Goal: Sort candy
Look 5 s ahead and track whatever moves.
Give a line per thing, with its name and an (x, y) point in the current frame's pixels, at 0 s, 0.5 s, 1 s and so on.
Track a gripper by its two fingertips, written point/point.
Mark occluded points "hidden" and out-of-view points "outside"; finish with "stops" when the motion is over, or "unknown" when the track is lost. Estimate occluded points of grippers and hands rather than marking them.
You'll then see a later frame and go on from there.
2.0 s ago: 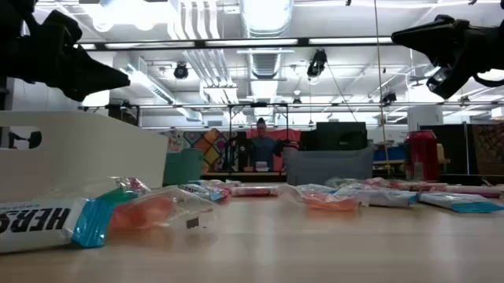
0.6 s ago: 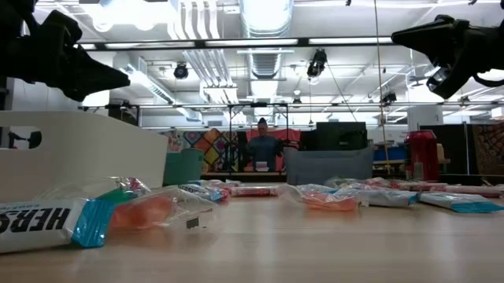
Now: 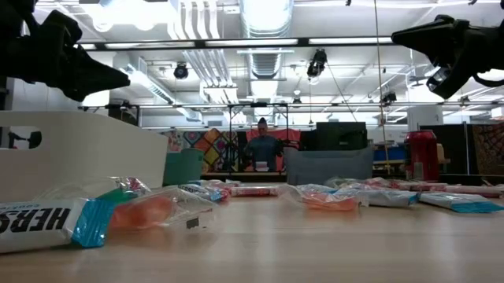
robot's left gripper: (129, 84)/(128, 81) (129, 83)/(128, 80) (131, 65)/(130, 59) (131, 65)/(130, 59) (130, 50)/(129, 43) (128, 40)/(127, 33) (128, 37)/(127, 31) (127, 32)/(125, 25) (145, 13)/(142, 4) (205, 48)/(207, 41) (223, 105)/(228, 103)
robot's right gripper: (386, 49)/(387, 51) (385, 49)/(385, 50) (385, 94)/(387, 95) (391, 88)/(395, 90) (395, 80)/(399, 81) (405, 66)/(411, 65) (413, 67)/(417, 72) (395, 71)/(393, 77) (399, 35)/(395, 42) stops

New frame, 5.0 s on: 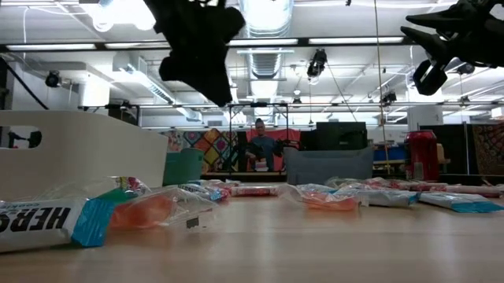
small wrapped candy: (219, 185) (219, 185) (219, 185) (219, 185) (219, 185) (219, 185) (219, 185) (218, 184) (217, 182) (213, 141) (160, 117)
robot's left gripper: (223, 105)/(228, 103) (208, 123)/(213, 122) (221, 119)/(228, 118) (220, 149)/(234, 154) (208, 163)/(219, 171) (195, 171)/(205, 179) (201, 174)/(210, 181) (200, 183)/(204, 187) (205, 180)/(206, 180) (198, 137)/(198, 137) (151, 115)/(151, 115)
robot's right gripper: (399, 35)/(395, 42) (398, 35)/(395, 41) (393, 39)/(391, 46) (393, 42)/(391, 49) (393, 47)/(391, 54) stops

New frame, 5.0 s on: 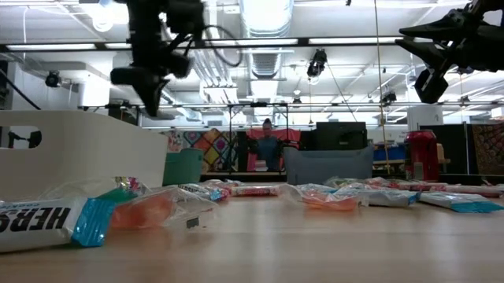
pink candy roll: (468, 191) (468, 191) (468, 191) (468, 191) (468, 191) (468, 191) (468, 191) (468, 191) (470, 190) (418, 162) (353, 129)
robot's left gripper: (151, 115)/(151, 115) (153, 136)/(152, 137) (154, 133)/(153, 136) (168, 96)/(167, 95) (174, 64)/(174, 63) (174, 79)/(174, 77) (182, 63)/(182, 61) (182, 63)/(182, 61) (182, 62)/(183, 61) (184, 61)/(184, 59) (189, 53)/(189, 51)
robot's right gripper: (393, 47)/(391, 54) (393, 47)/(391, 54) (391, 50)/(389, 56) (380, 82)/(380, 88) (397, 121)/(399, 124) (436, 133)/(437, 135) (478, 167)/(477, 169) (460, 191)/(457, 189) (453, 192)/(452, 192) (409, 167)/(409, 167) (300, 84)/(300, 84)

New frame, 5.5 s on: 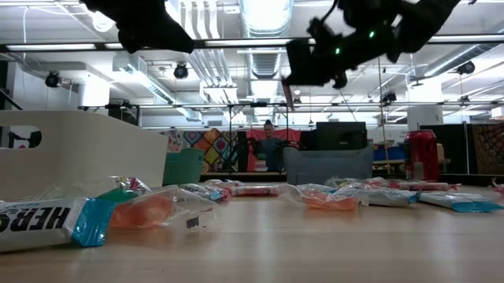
pink candy roll: (288, 95) (311, 122) (317, 131) (320, 136) hidden hidden hidden hidden hidden hidden hidden
orange gummy in clear wrapper: (216, 186) (216, 186) (216, 186) (216, 186) (216, 186) (216, 186) (216, 186) (216, 186) (216, 186) (216, 185) (232, 178)
robot's left gripper: (192, 49)/(193, 46) (192, 48)/(193, 46) (192, 48)/(193, 46) (192, 48)/(193, 46) (197, 38)/(199, 35) (218, 62)/(218, 59) (240, 112)/(235, 117) (239, 160)/(234, 167) (235, 180)/(231, 186) (232, 184)/(232, 184) (237, 165)/(237, 165)
robot's right gripper: (288, 86)/(288, 86) (310, 113)/(311, 113) (313, 118)/(313, 118) (311, 120)/(318, 120) (306, 97)/(311, 101) (350, 80)/(348, 89) (396, 76)/(390, 90) (408, 69)/(400, 86) (404, 70)/(397, 87) (403, 70)/(396, 87) (400, 72)/(393, 88)

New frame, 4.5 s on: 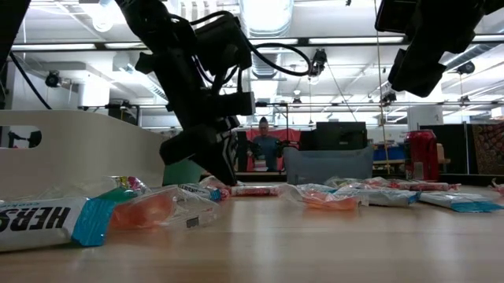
orange gummy in clear wrapper: (216, 185) (232, 178) (235, 184) (239, 185) (237, 184) (236, 165) (185, 105) (122, 92) hidden hidden hidden
robot's left gripper: (232, 184)/(232, 184) (237, 165)/(237, 165) (241, 144)/(240, 145) (240, 180)/(232, 186) (238, 190)/(236, 192) (234, 163)/(234, 163) (198, 93)/(198, 93) (100, 109)/(100, 109) (105, 151)/(105, 151) (125, 167)/(125, 167) (133, 171)/(132, 172)
robot's right gripper: (403, 70)/(396, 87) (400, 72)/(393, 88) (400, 72)/(393, 88) (400, 71)/(393, 88) (399, 72)/(392, 88) (394, 78)/(388, 93) (392, 88)/(387, 101) (392, 89)/(387, 101) (387, 84)/(382, 97) stops

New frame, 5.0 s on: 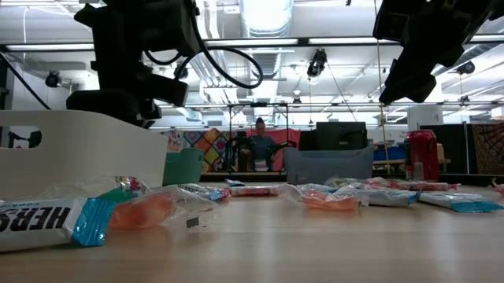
red and white candy roll: (423, 186) (423, 186) (423, 186) (423, 186) (419, 186) (415, 186) (405, 165) (328, 81) (319, 107) (325, 134) (339, 143)
robot's left gripper: (133, 171)/(132, 172) (120, 164)/(117, 166) (178, 65)/(177, 64) (187, 22)/(185, 17) (190, 13)/(189, 8) (191, 14)/(190, 10) (202, 22)/(200, 17) (188, 13)/(185, 8) (179, 21)/(176, 17) (173, 28)/(169, 24) (180, 13)/(176, 12)
robot's right gripper: (388, 86)/(383, 100) (388, 86)/(384, 100) (395, 123)/(401, 131) (431, 154)/(435, 155) (436, 184)/(438, 180) (435, 189)/(435, 189) (421, 169)/(421, 170) (334, 83)/(334, 83) (315, 103)/(316, 103) (330, 135)/(331, 135) (347, 142)/(347, 142)

